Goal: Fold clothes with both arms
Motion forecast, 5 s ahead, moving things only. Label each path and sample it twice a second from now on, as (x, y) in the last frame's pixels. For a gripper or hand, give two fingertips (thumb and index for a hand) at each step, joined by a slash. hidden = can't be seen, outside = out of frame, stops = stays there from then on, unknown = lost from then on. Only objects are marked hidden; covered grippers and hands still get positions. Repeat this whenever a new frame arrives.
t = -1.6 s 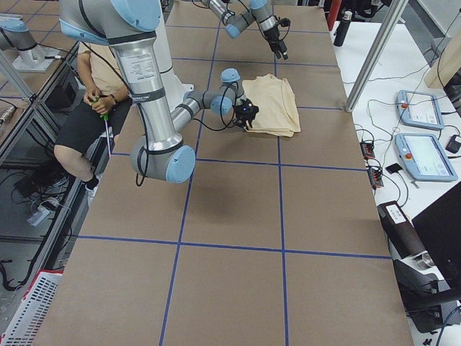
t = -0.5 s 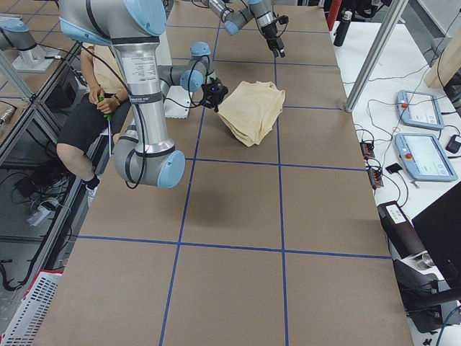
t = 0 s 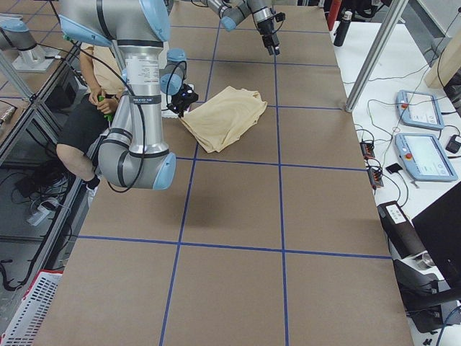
green-handled reacher stick: (109, 133) (107, 137) (105, 141) (104, 144) (104, 146) (103, 149) (103, 149) (102, 149) (102, 146) (100, 141) (99, 135)
hand on the left: (103, 96)/(99, 103) (102, 100)/(97, 107) (100, 105)/(95, 112) (99, 108)/(94, 115) (99, 111)/(94, 118) (99, 114)/(94, 121) (99, 114)/(94, 121) (99, 114)/(94, 121) (94, 111)/(90, 119) (88, 108)/(85, 116) (84, 105)/(81, 114)
hand on the right: (99, 105)/(98, 110) (97, 108)/(97, 113) (96, 112)/(95, 117) (95, 115)/(94, 120) (95, 118)/(94, 123) (94, 120)/(94, 125) (94, 121)/(94, 126) (94, 121)/(94, 126) (91, 117)/(90, 122) (86, 112)/(85, 117) (83, 108)/(81, 113)
robot's left gripper: (273, 56)/(278, 56) (257, 57)/(262, 57) (235, 72)/(240, 75) (224, 83)/(227, 88) (227, 84)/(229, 88) (228, 86)/(230, 90) (228, 87)/(230, 90) (228, 87)/(230, 91) (228, 88)/(230, 91) (229, 88)/(230, 90) (236, 86)/(236, 86)
robot's right gripper: (183, 117)/(181, 117) (190, 111)/(178, 115) (230, 97)/(215, 106) (258, 99)/(244, 109) (266, 102)/(252, 113) (266, 105)/(253, 115) stops

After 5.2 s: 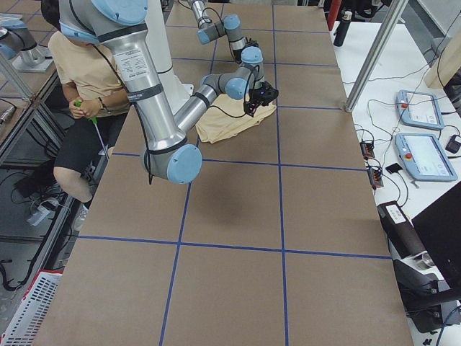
pale yellow shirt: (233, 112) (245, 106) (256, 99) stops
green-handled reacher stick: (98, 133) (98, 132) (98, 132) (92, 133) (87, 134) (85, 139) (83, 145) (81, 148) (80, 147) (78, 146) (79, 149)
hand on the left: (82, 104)/(80, 113) (83, 104)/(80, 114) (83, 104)/(80, 114) (77, 104)/(75, 113) (71, 103)/(69, 111) (71, 110)/(70, 118) (73, 119)/(71, 125) (72, 122)/(71, 129) (69, 120)/(67, 127) (66, 118)/(64, 125) (68, 123)/(65, 129)
hand on the right: (81, 106)/(80, 112) (82, 106)/(80, 112) (83, 107)/(81, 113) (90, 116)/(90, 121) (98, 125)/(99, 130) stops
robot's left gripper: (247, 81)/(247, 81) (287, 78)/(287, 78) (293, 72)/(297, 75) (288, 62)/(291, 65) (286, 60)/(289, 62) stops
robot's right gripper: (266, 106)/(253, 116) (265, 101)/(252, 112) (254, 92)/(243, 104) (236, 93)/(223, 102) (227, 96)/(213, 103) (226, 98)/(212, 103) (226, 99)/(211, 104) (224, 99)/(210, 105) (221, 101)/(206, 106) (220, 103)/(207, 107) (215, 105)/(214, 106)

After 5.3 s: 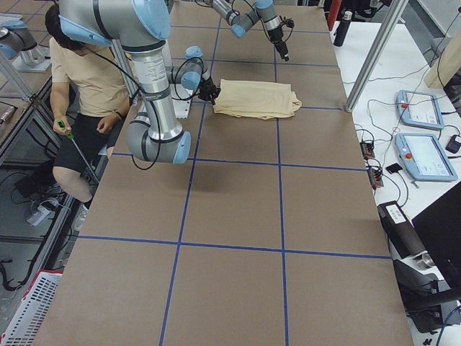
robot's left gripper: (284, 59)/(287, 62) (269, 63)/(274, 63) (230, 78)/(236, 78) (217, 81)/(222, 82) (215, 82)/(219, 83) (214, 82)/(219, 84) (215, 83)/(218, 84) (215, 84)/(216, 84) (214, 81)/(214, 81) (212, 70)/(212, 70) (240, 65)/(240, 65)
robot's right gripper: (214, 104)/(214, 105) (212, 104)/(212, 104) (210, 104)/(210, 104) (210, 104)/(210, 104) (210, 104)/(210, 104) (210, 104)/(210, 104) (210, 104)/(210, 104) (210, 104)/(210, 104) (209, 102)/(208, 102) (215, 92)/(214, 92) (247, 87)/(247, 87)

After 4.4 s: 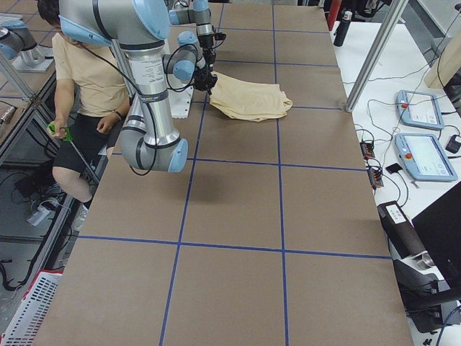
pale yellow shirt: (249, 98) (256, 99) (263, 99) (268, 99) (270, 99) stops
green-handled reacher stick: (79, 154) (82, 153) (85, 152) (92, 152) (95, 151) (95, 151) (95, 150) (92, 151) (86, 154) (83, 156) (81, 157)
hand on the left: (59, 130)/(55, 136) (69, 128)/(65, 134) (79, 126)/(75, 132) (90, 123)/(87, 130) (94, 122)/(91, 129) (95, 122)/(91, 129) (95, 122)/(91, 129) (91, 123)/(88, 130) (82, 126)/(79, 133) outside outside
robot's left gripper: (212, 73)/(212, 73) (233, 65)/(233, 65) (261, 66)/(261, 66) (278, 70)/(278, 70) (289, 71)/(292, 72) (292, 62)/(298, 65) (293, 39)/(293, 44) (291, 5)/(286, 11) outside stops
robot's right gripper: (211, 94)/(211, 95) (239, 88)/(239, 88) (268, 90)/(267, 90) (286, 99)/(286, 99) (303, 99)/(296, 103) (319, 94)/(306, 104) (324, 127)/(319, 143) (323, 177)/(326, 199) (319, 194)/(324, 219) (312, 192)/(317, 216) (304, 190)/(310, 213)

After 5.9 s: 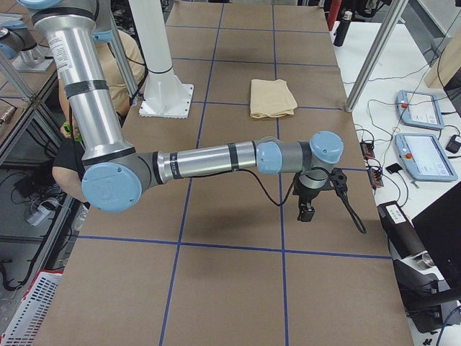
robot's right gripper: (295, 195)/(300, 219) (290, 197)/(295, 221) (287, 198)/(291, 221) (287, 197)/(291, 221) (287, 196)/(291, 220) (287, 196)/(291, 219) (284, 194)/(288, 218) (282, 194)/(285, 217) (281, 192)/(285, 216) stops

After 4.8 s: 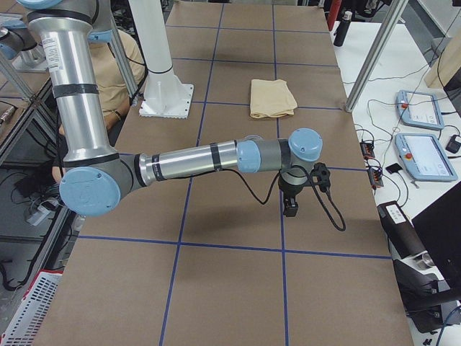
green-handled reacher stick: hidden hidden hidden hidden hidden hidden hidden hidden (72, 148) (63, 157) (51, 170)
hand on the right: (98, 126)/(99, 131) (98, 126)/(99, 131) (97, 127)/(99, 131) (97, 127)/(99, 131) (97, 127)/(99, 131) (96, 127)/(98, 132) (95, 128)/(97, 132) (90, 128)/(93, 134) (85, 129)/(88, 135) (81, 125)/(83, 132) (77, 120)/(78, 127)
robot's right gripper: (282, 190)/(286, 213) (278, 193)/(281, 217) (266, 201)/(269, 226) (266, 200)/(270, 224) (267, 200)/(270, 224) (268, 195)/(272, 219) stops

